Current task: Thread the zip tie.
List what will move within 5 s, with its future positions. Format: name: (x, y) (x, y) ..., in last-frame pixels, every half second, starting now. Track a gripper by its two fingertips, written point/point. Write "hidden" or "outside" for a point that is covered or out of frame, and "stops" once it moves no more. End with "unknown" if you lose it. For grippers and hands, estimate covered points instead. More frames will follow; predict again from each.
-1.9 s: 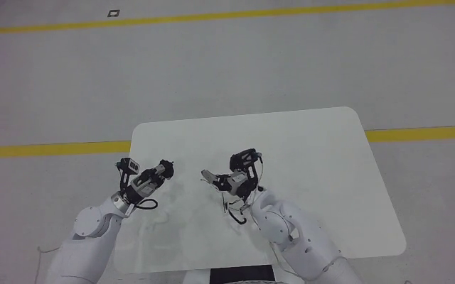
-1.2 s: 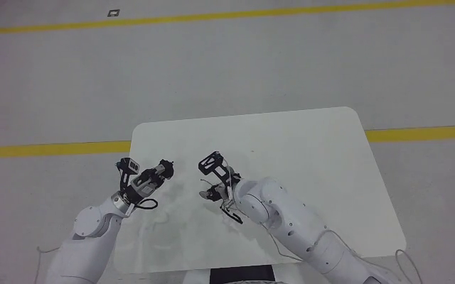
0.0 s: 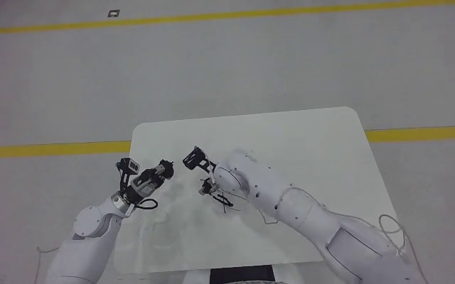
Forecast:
robot's right gripper: (199, 195)/(225, 168) (201, 194)/(219, 174) (207, 189)/(215, 180) (208, 188)/(213, 183) (209, 187)/(213, 183) (211, 185)/(212, 184) (205, 176)/(205, 176) (204, 180)/(205, 180) (203, 177)/(203, 176) (205, 181)/(205, 181) (203, 177)/(203, 177)

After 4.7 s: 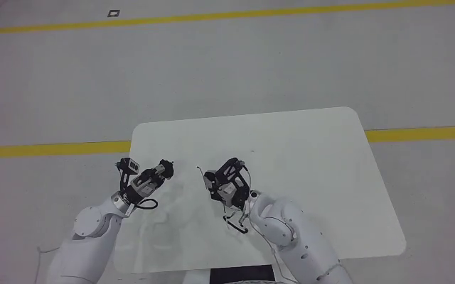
black zip tie: (203, 177) (200, 175) (195, 177) (196, 177) (192, 176) (189, 175) (186, 174) stops
black round part with eyelet: (166, 169) (172, 175) (176, 189) stops
robot's left gripper: (171, 163)/(171, 163) (177, 169)/(177, 169) (182, 186)/(182, 185) stops
robot's right gripper: (203, 178)/(203, 177) (200, 175)/(200, 175) (195, 178)/(195, 178) (196, 177)/(196, 177) (194, 173)/(195, 173) (189, 174)/(189, 174) (186, 172)/(187, 172) stops

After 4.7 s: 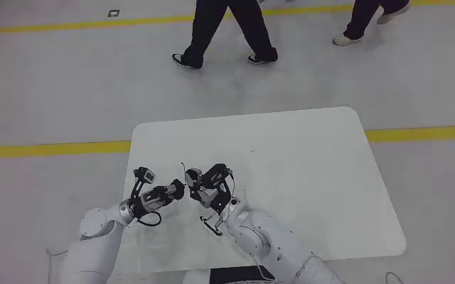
black zip tie: (185, 175) (185, 175) (186, 175) (187, 176) (186, 177) (185, 179) (184, 181) (183, 181) (180, 180) stops
robot's right gripper: (185, 173)/(185, 173) (185, 174)/(186, 173) (186, 175)/(186, 175) (189, 174)/(190, 174) (186, 177)/(186, 177) (185, 178)/(186, 178) (185, 180)/(185, 180) (182, 184)/(193, 176) (181, 196)/(212, 171) (189, 198)/(221, 167) (187, 200)/(217, 166)

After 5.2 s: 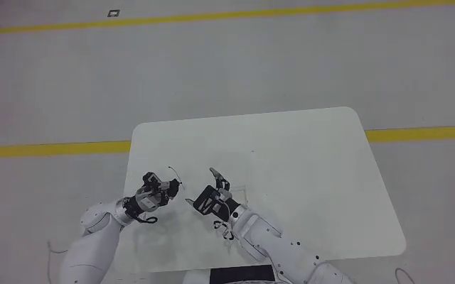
black zip tie: (178, 177) (181, 175) (181, 175) (181, 175) (180, 175) (179, 175) (177, 177) (181, 179) (186, 180) (190, 180) (195, 179)
robot's right gripper: (185, 202)/(214, 167) (183, 201)/(205, 172) (188, 186)/(189, 186) (185, 190)/(190, 182) (183, 189)/(188, 181) (186, 185)/(186, 183) (190, 182)/(190, 182) (194, 182)/(194, 181) (199, 180)/(200, 180) (204, 179)/(204, 178) (207, 177)/(207, 177)

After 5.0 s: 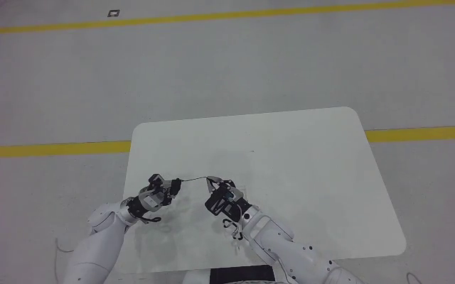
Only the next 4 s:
black zip tie: (195, 179) (198, 178) (186, 191) (186, 192) (186, 193) (186, 194) stops
robot's right gripper: (207, 177)/(207, 177) (211, 176)/(212, 176) (222, 174)/(222, 174) (217, 186)/(234, 170) (216, 191)/(252, 159) stops

